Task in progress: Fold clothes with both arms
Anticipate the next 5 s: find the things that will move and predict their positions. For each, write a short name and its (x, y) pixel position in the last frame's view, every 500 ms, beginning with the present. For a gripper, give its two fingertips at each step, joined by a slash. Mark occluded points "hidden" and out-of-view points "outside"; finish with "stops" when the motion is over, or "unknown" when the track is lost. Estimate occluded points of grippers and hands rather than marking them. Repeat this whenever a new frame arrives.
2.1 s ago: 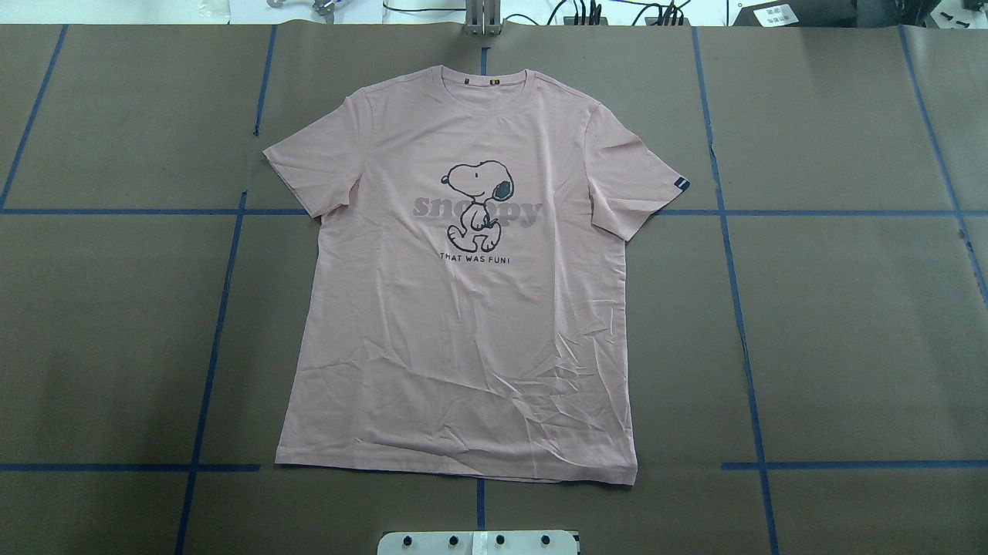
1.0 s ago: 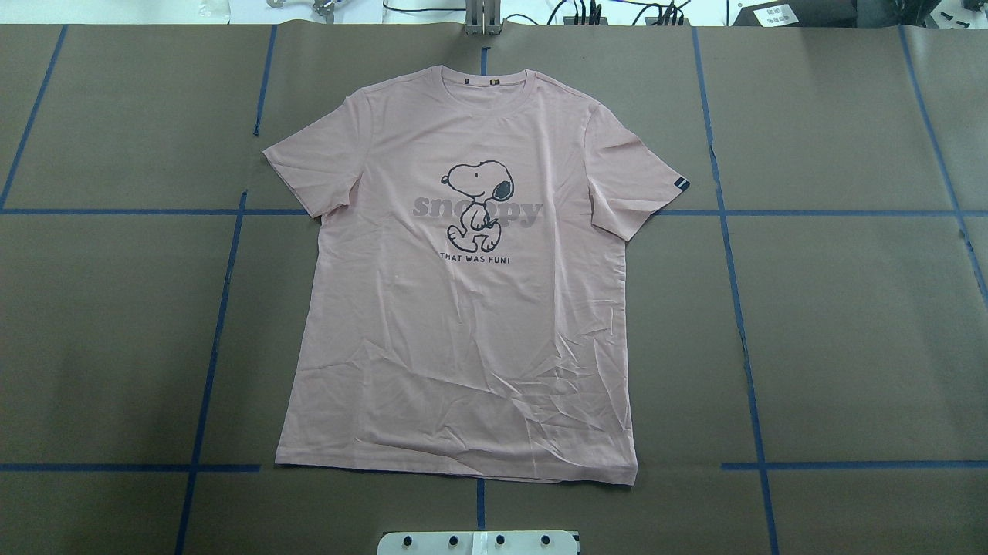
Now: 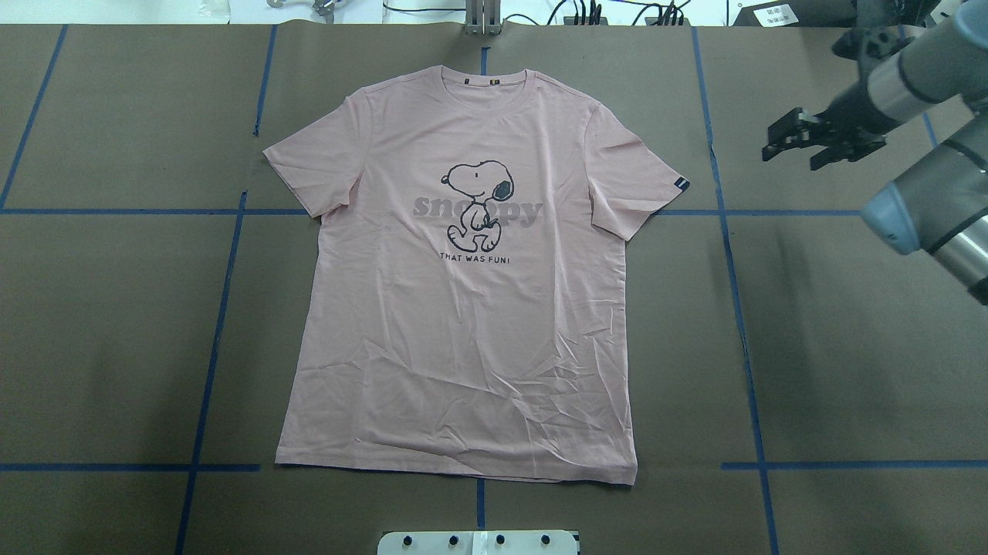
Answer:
robot's right gripper: (759, 157)/(806, 166) (667, 160)/(710, 173) (656, 164)/(693, 174) (659, 169)/(692, 178) (664, 171)/(696, 181) (670, 175)/(696, 183) (678, 179)/(679, 180) (633, 174)/(635, 175) (587, 159)/(588, 160) (578, 141)/(581, 142) (570, 128)/(601, 136)

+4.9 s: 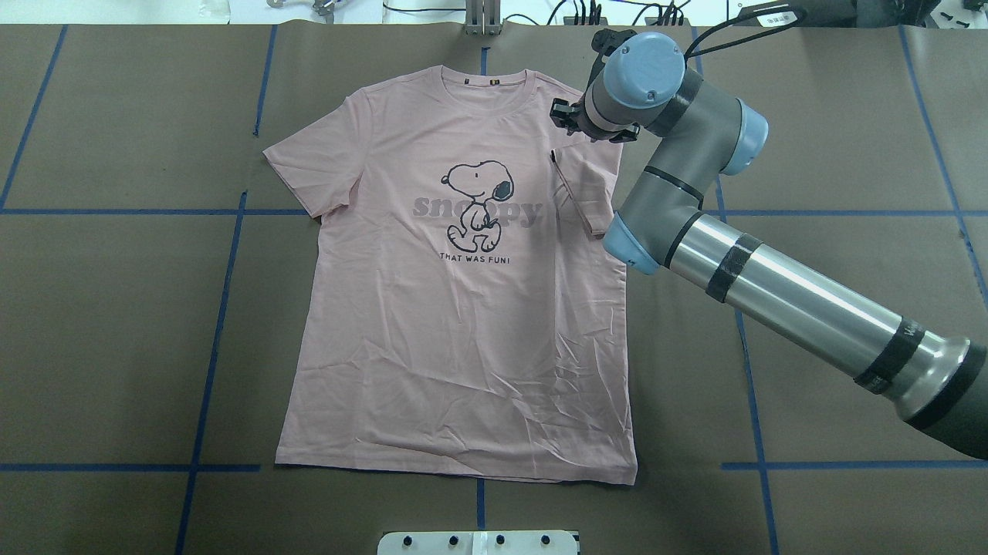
robot's left gripper: outside outside (152, 131)/(204, 130) (227, 127)/(276, 120) (242, 139)/(286, 134) (251, 156)/(289, 152) (258, 159)/(285, 157) (278, 152)/(278, 152) (325, 134)/(326, 134) (378, 136)/(378, 136) (386, 128)/(387, 128)
robot's right gripper: (575, 131)/(595, 137) (580, 130)/(632, 144) (649, 136)/(701, 155) (708, 138)/(758, 164) (739, 153)/(787, 178) (746, 153)/(793, 179) (748, 150)/(795, 176) (747, 148)/(794, 174) (745, 146)/(791, 171) stops

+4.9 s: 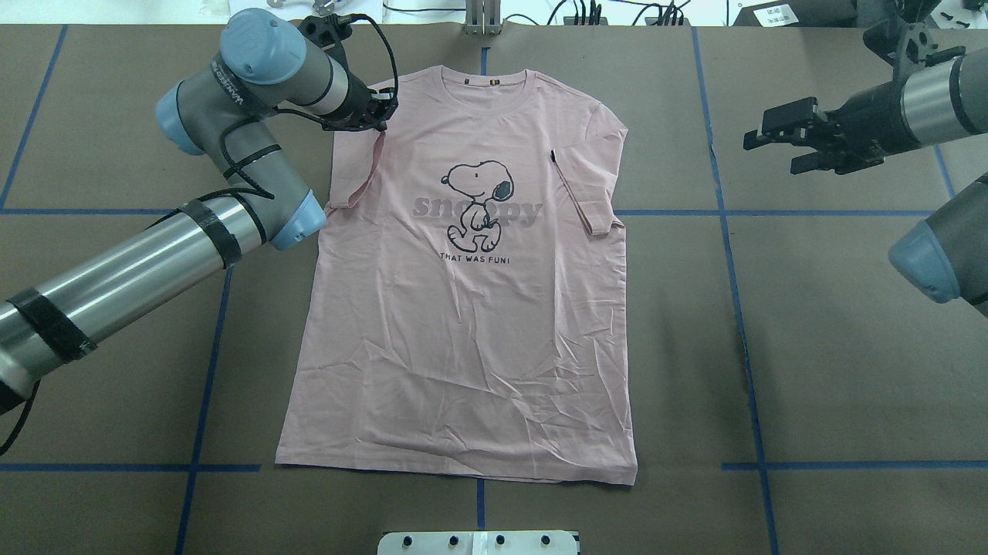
robot's left gripper: (383, 127)/(384, 127) (384, 130)/(404, 123) (360, 157)/(406, 136) (352, 179)/(399, 158) (349, 183)/(395, 162) (348, 183)/(394, 162) (347, 184)/(393, 163) (346, 184)/(393, 163) (345, 183)/(390, 159) (303, 254)/(349, 227) (288, 396)/(339, 368)
robot's right gripper: (745, 144)/(790, 166) (729, 143)/(773, 166) (637, 206)/(680, 241) (596, 347)/(641, 378) (598, 433)/(640, 464) (604, 452)/(641, 480) (614, 453)/(641, 473) (623, 461)/(625, 463) (621, 461)/(622, 462) (626, 462)/(627, 463) (630, 462)/(631, 463)

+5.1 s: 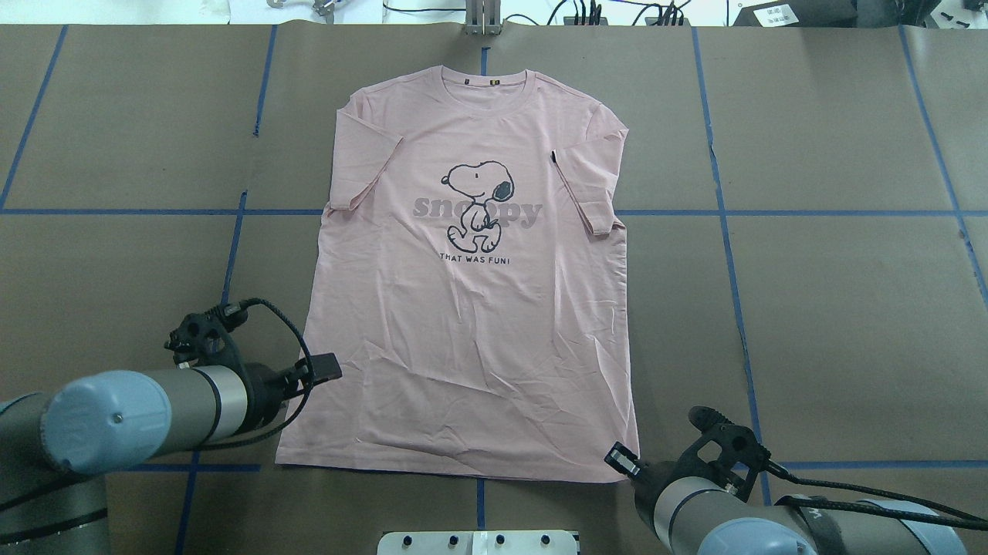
pink Snoopy T-shirt: (468, 279) (469, 280) (469, 282) (469, 282) (471, 282) (472, 285) (478, 310) (477, 314) (476, 255) (474, 229) (466, 212)
robot's left gripper: (285, 419)/(336, 392) (280, 449)/(329, 423) (275, 451)/(323, 427) (270, 454)/(317, 431) (292, 448)/(307, 441) (305, 455)/(306, 455) (308, 502)/(309, 501) (318, 464)/(319, 463) (319, 311)/(321, 310) (315, 197)/(316, 197) (304, 139)/(304, 139)
robot's right gripper: (630, 462)/(631, 463) (631, 465)/(632, 465) (631, 466)/(632, 467) (631, 467)/(632, 468) (630, 468)/(631, 468) (629, 467)/(630, 467) (658, 469)/(659, 470) (656, 427)/(657, 428) (610, 301)/(611, 301) (635, 198)/(636, 199) (621, 143)/(622, 144)

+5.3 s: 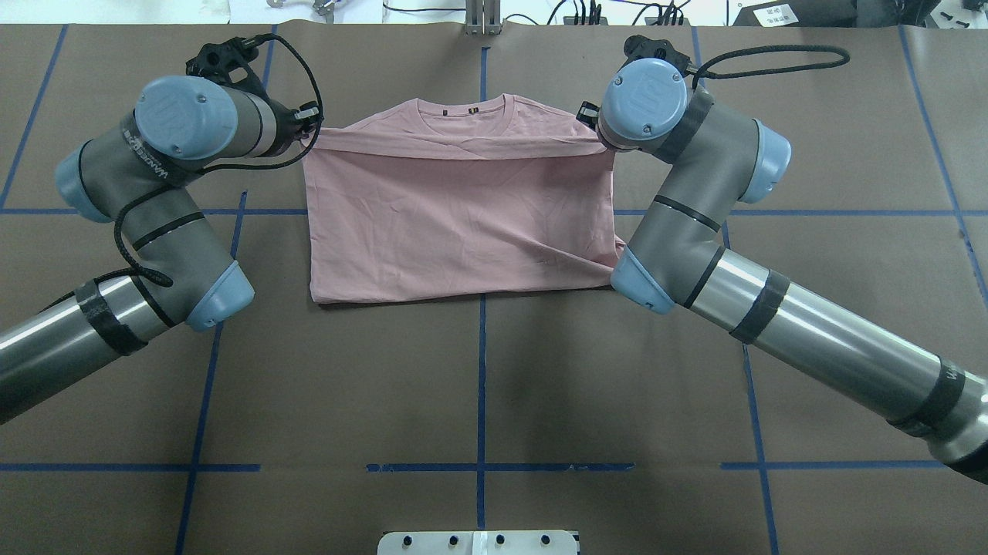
robot's left gripper: (306, 130)/(307, 130) (315, 130)/(316, 129) (312, 132)/(323, 126) (322, 140)/(337, 132) (314, 154)/(329, 146) stops
robot's right gripper: (615, 134)/(616, 135) (614, 138)/(615, 138) (599, 130)/(611, 136) (580, 146)/(624, 167) (594, 226)/(642, 255) (600, 247)/(643, 277) (607, 250)/(644, 275) (610, 257)/(633, 273) (615, 263)/(626, 271) (623, 269)/(623, 269) (622, 275)/(623, 275)

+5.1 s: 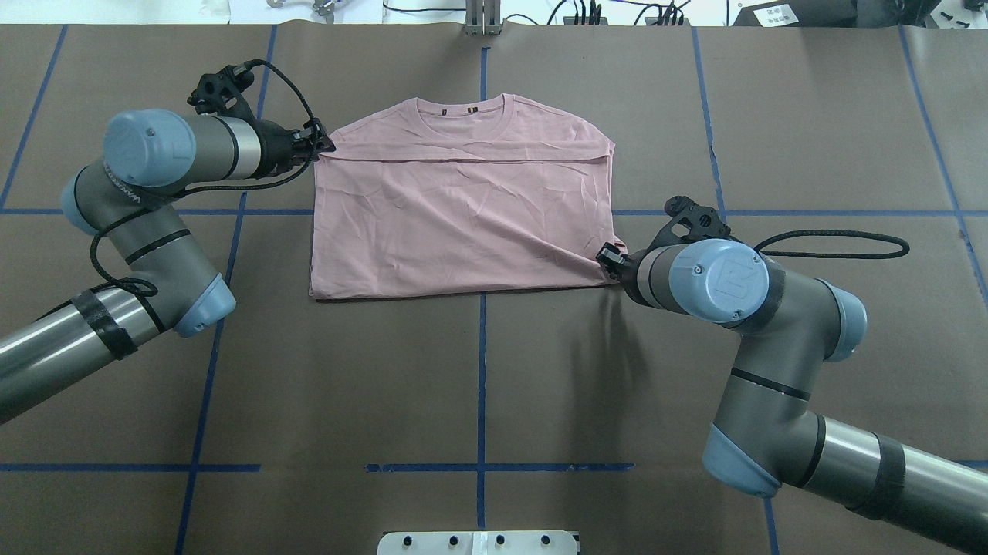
pink Snoopy T-shirt: (465, 202) (465, 202) (467, 206) (475, 218) (485, 236) (517, 300) (549, 365) stops
robot's left gripper: (318, 155)/(333, 146) (318, 155)/(333, 145) (318, 155)/(333, 145) (319, 154)/(334, 144) (319, 154)/(334, 144) (329, 149)/(344, 139) (346, 177)/(366, 164) (344, 243)/(367, 225) (361, 312)/(395, 290) (362, 339)/(397, 317) (356, 356)/(392, 334)
robot's right gripper: (619, 274)/(624, 278) (610, 266)/(636, 284) (616, 268)/(634, 280) (624, 270)/(625, 271) (633, 328)/(634, 329) (663, 503)/(667, 505) (637, 469)/(685, 497) (620, 278)/(682, 316) (637, 227)/(701, 257) (629, 218)/(692, 248) (623, 218)/(686, 248)

